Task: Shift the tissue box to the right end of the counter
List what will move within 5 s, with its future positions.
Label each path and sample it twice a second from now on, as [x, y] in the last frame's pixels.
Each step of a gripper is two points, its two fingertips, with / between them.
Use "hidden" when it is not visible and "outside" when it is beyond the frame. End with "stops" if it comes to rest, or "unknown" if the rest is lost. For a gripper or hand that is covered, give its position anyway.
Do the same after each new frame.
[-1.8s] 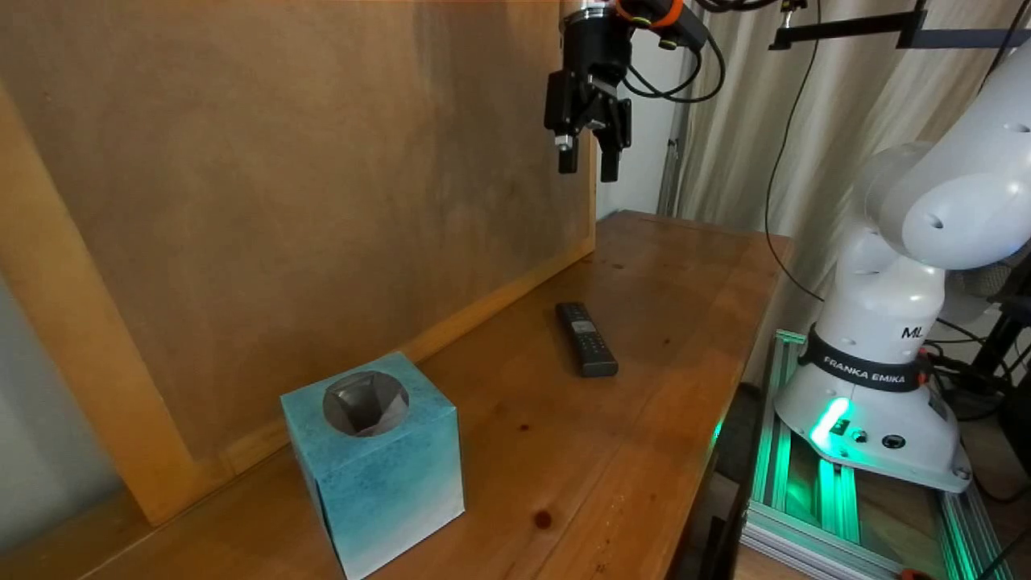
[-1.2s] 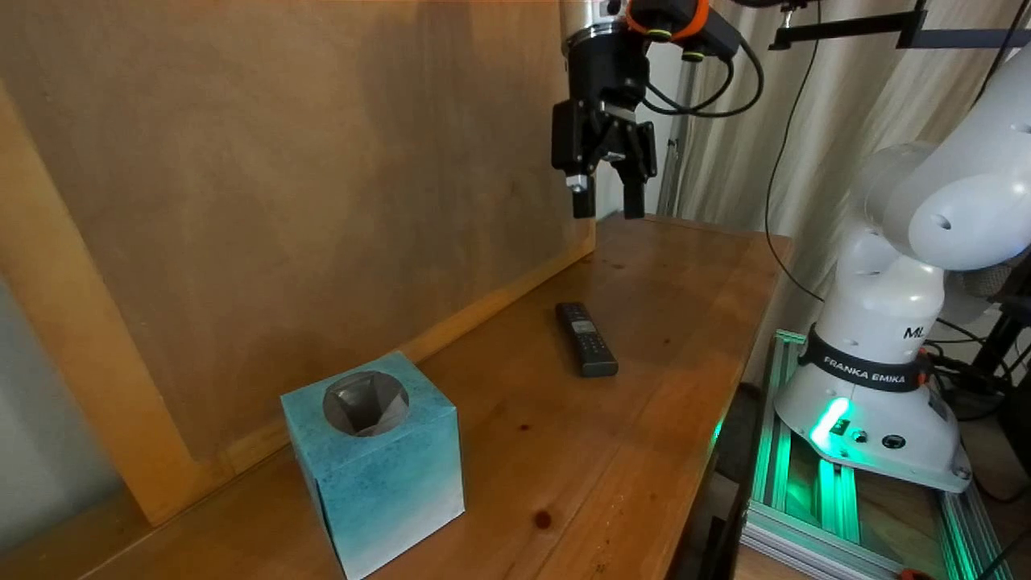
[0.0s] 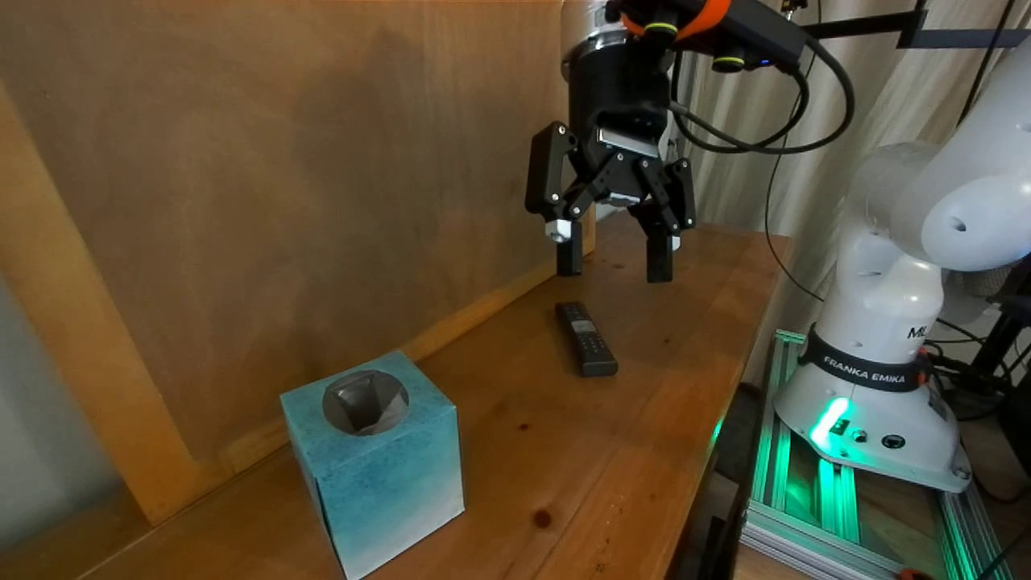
teal tissue box: [377, 462] [377, 462] [377, 462] [377, 462] [377, 462] [377, 463] [378, 469] [381, 480] [395, 499] [408, 509] [408, 509]
gripper: [656, 282]/[573, 277] [628, 271]/[546, 274] [515, 300]/[407, 299] [458, 320]/[353, 329] [445, 333]/[348, 351] [433, 350]/[348, 373] [413, 370]/[358, 389] [411, 378]/[357, 400] [437, 384]/[375, 417] [457, 384]/[384, 428] [486, 374]/[418, 420]

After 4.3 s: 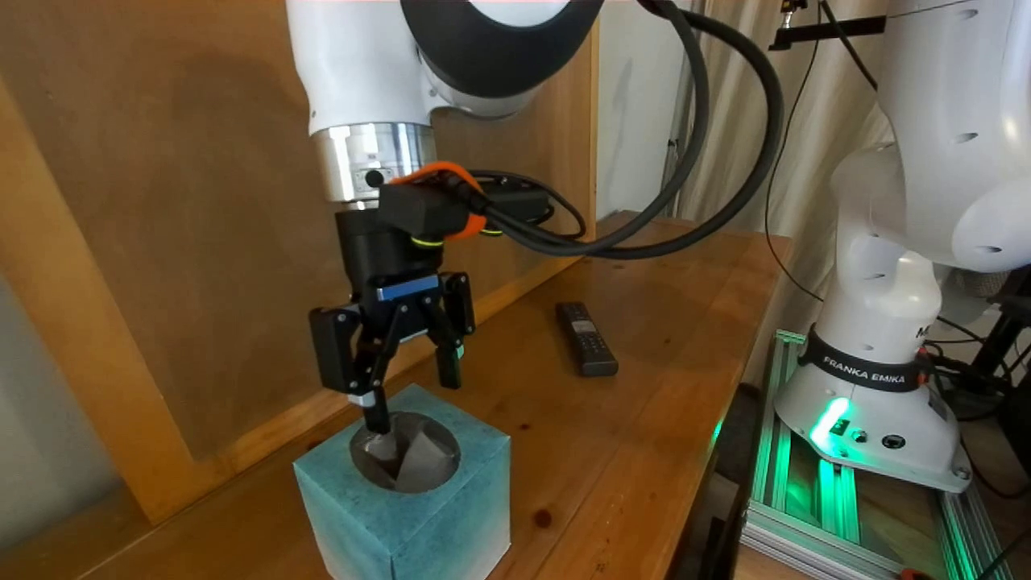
teal tissue box: [408, 509] [408, 509] [408, 509] [406, 507] [375, 477] [438, 392] [524, 300] [551, 290] [574, 263] [598, 237] [617, 221]
gripper: [448, 386]/[382, 426] [477, 378]/[405, 423] [487, 377]/[418, 424] [472, 409]/[417, 451] [445, 415]/[426, 428] [475, 327]/[475, 327] [589, 283]/[589, 283] [606, 279]/[606, 279] [597, 246]/[597, 246] [628, 218]/[628, 218] [668, 214]/[668, 214]

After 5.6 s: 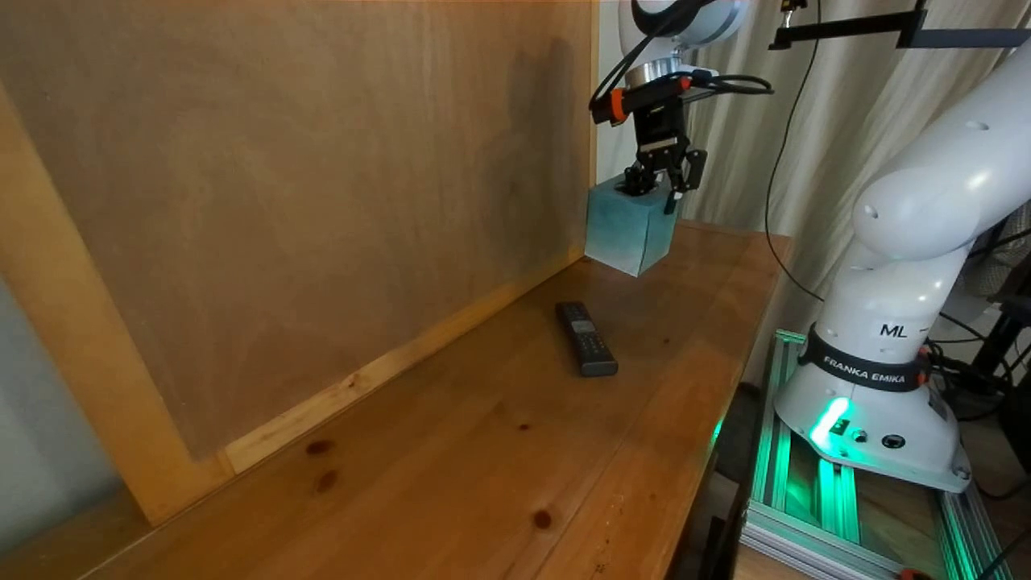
teal tissue box: [631, 222] [627, 200] [630, 198] [633, 197] [636, 197] [637, 197] [638, 197] [639, 198] [639, 203] [637, 208] [635, 213]
gripper: [671, 217]/[671, 217] [662, 194]/[661, 194] [658, 188]/[658, 188] [665, 188]/[665, 188] [656, 183]/[656, 183] [656, 183]/[656, 183] [650, 183]/[649, 184] [648, 187]/[648, 188] [645, 192]/[645, 192] [642, 184]/[637, 189] [649, 166]/[637, 170]

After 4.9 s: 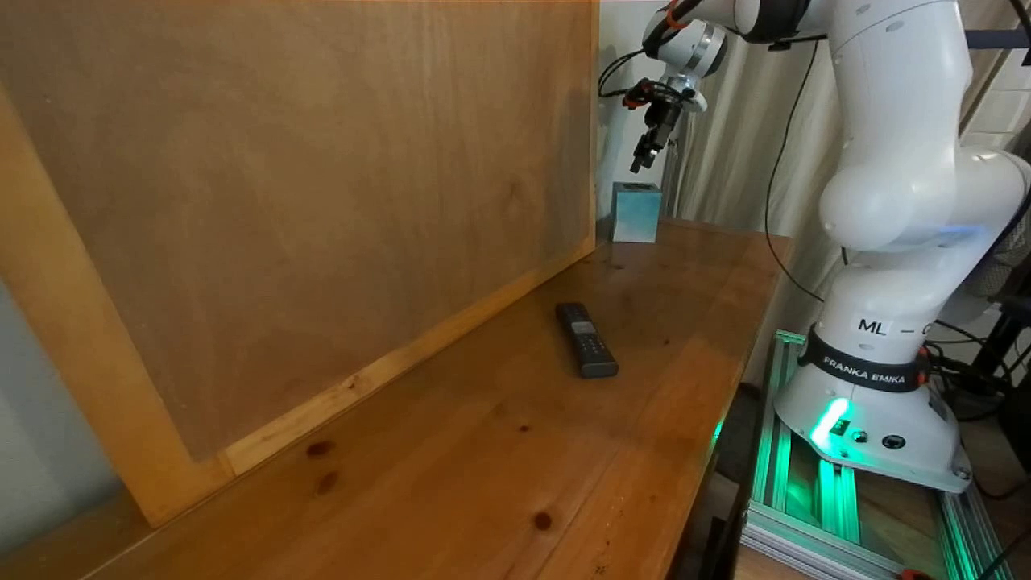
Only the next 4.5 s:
gripper: [648, 167]/[637, 172] [676, 163]/[655, 165] [689, 167]/[661, 168] [698, 168]/[666, 171] [732, 161]/[695, 173] [753, 160]/[711, 178] [778, 169]/[734, 190] [793, 175]/[753, 195] [788, 161]/[756, 181] [768, 142]/[749, 162]

